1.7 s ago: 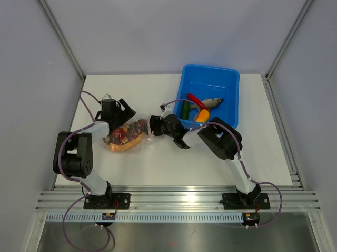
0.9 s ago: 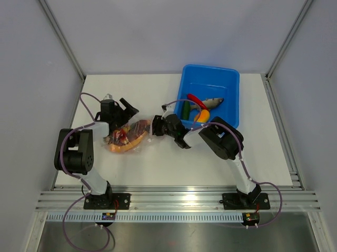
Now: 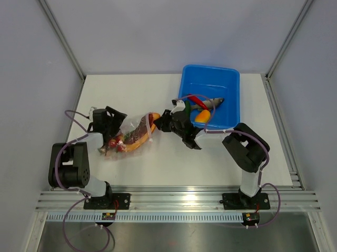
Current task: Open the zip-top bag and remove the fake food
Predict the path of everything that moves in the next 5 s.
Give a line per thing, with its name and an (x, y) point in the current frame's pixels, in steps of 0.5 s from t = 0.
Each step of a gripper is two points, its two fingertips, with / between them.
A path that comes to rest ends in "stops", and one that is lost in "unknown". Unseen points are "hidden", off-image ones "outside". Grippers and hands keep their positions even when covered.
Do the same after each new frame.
clear zip-top bag: (127, 138) (127, 141) (128, 141) (130, 142) (130, 142) stops
orange and dark red fake food slice: (141, 133) (150, 126) (164, 114) (180, 101) (205, 97) (206, 106) (206, 111) stops
green chili pepper: (127, 136) (129, 138) (130, 138) (131, 138) (131, 138) (134, 140) stops
bunch of red lychees: (114, 143) (113, 148) (114, 149) (114, 149) (114, 149) (115, 149) stops
robot's left gripper: (119, 128)/(125, 115) (115, 132)/(121, 118) (116, 133)/(122, 119) (116, 133)/(122, 119) (117, 133)/(123, 119) (119, 133)/(126, 119) (120, 131)/(128, 117) (110, 127)/(120, 112) (102, 143)/(112, 126) (102, 154)/(110, 137) (107, 155)/(113, 140)
robot's right gripper: (155, 121)/(157, 122) (162, 114)/(165, 115) (176, 105)/(178, 105) (194, 94)/(196, 95) (225, 93)/(226, 94) (224, 97)/(226, 99) (219, 97)/(226, 104) (187, 101)/(196, 104) (163, 119)/(174, 119) (154, 131)/(165, 130) (152, 131)/(156, 131)

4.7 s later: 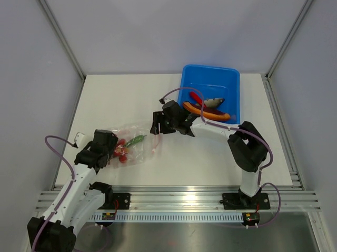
clear zip-top bag: (132, 143) (133, 142) (134, 138) (135, 134) (135, 132) (134, 131) (134, 132) (133, 133) stops
green chili pepper: (135, 140) (135, 140) (137, 137) (138, 134) (139, 133) (138, 134) (138, 133) (138, 133) (138, 133) stops
bunch of red lychees: (117, 150) (118, 147) (119, 141) (120, 136) (120, 132) stops
robot's left gripper: (105, 156)/(113, 139) (108, 152)/(112, 142) (110, 145)/(111, 142) (109, 134)/(109, 134) (109, 126)/(109, 126) (107, 125)/(107, 125) (107, 127)/(107, 127) (107, 129)/(107, 129) stops
robot's right gripper: (151, 132)/(161, 131) (152, 129)/(152, 129) (153, 127)/(153, 127) (155, 124)/(155, 124) (156, 122)/(156, 122) (157, 123)/(157, 123) (154, 127)/(161, 125) (156, 128)/(164, 127) (157, 133)/(164, 131) (150, 133)/(158, 129) (144, 134)/(152, 128)

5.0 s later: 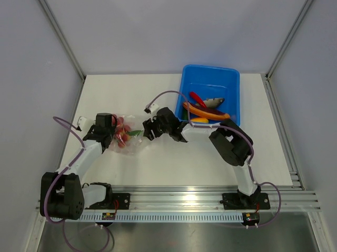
green chili pepper: (135, 133) (135, 133) (136, 133) (136, 133) (136, 133) (138, 131) (146, 124) (155, 110) (165, 97) (180, 87) (201, 82)
robot's right gripper: (144, 135)/(152, 128) (142, 137)/(147, 128) (146, 138)/(149, 132) (147, 137)/(150, 133) (149, 134)/(149, 134) (153, 133)/(153, 133) (159, 128)/(159, 128) (168, 118)/(168, 118) (185, 110)/(185, 110) (200, 102)/(200, 102) (209, 103)/(209, 103)

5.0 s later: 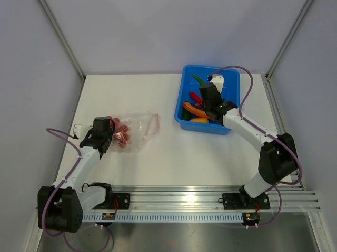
green chili pepper: (201, 82) (205, 86) (204, 95) (204, 101) stops
robot's left gripper: (107, 133)/(107, 133) (107, 133)/(107, 133) (108, 133)/(108, 133) (109, 133)/(109, 133) (110, 130)/(110, 130) stops
robot's right gripper: (208, 103)/(208, 103) (212, 106)/(212, 106) (211, 108)/(212, 108) (207, 106)/(213, 107) (192, 105)/(200, 105) (168, 118)/(178, 115) (152, 127)/(161, 121) (148, 132)/(158, 128) (145, 129)/(152, 126) (145, 131)/(149, 129) (148, 132)/(148, 132)

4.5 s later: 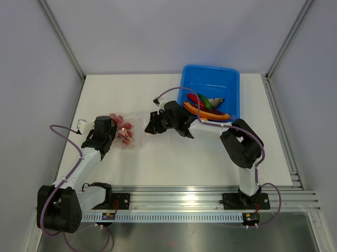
robot's left gripper: (112, 128)/(112, 128) (111, 128)/(111, 128) (109, 131)/(109, 131) (108, 132)/(108, 132) (108, 132)/(108, 132) (107, 132)/(107, 132) (107, 133)/(107, 133) (107, 133)/(107, 133) (108, 134)/(108, 134) (109, 137)/(109, 137) (113, 134)/(113, 134)
robot's right gripper: (145, 131)/(149, 129) (148, 132)/(148, 132) (152, 131)/(152, 131) (154, 130)/(154, 130) (155, 130)/(155, 130) (154, 128)/(157, 126) (158, 126)/(162, 124) (164, 126)/(168, 124) (157, 130)/(161, 128) (150, 135)/(156, 131) (144, 138)/(152, 132)

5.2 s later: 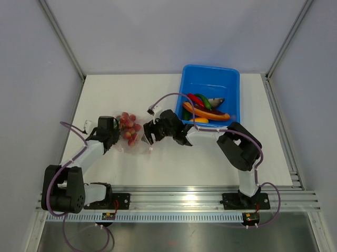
robot's left gripper: (117, 133)/(117, 133) (118, 133)/(118, 133) (117, 134)/(117, 134) (113, 134)/(113, 134) (113, 134)/(113, 134) (112, 136)/(112, 136) (111, 137)/(111, 137) (111, 138)/(111, 138) (111, 139)/(111, 139) (111, 137)/(111, 137) (106, 137)/(110, 124)
robot's right gripper: (142, 139)/(151, 132) (143, 141)/(151, 135) (145, 141)/(151, 133) (144, 140)/(150, 132) (146, 135)/(147, 134) (152, 134)/(152, 134) (157, 130)/(157, 130) (157, 130)/(161, 128) (159, 130)/(162, 129) (152, 133)/(155, 131) (152, 134)/(155, 132)

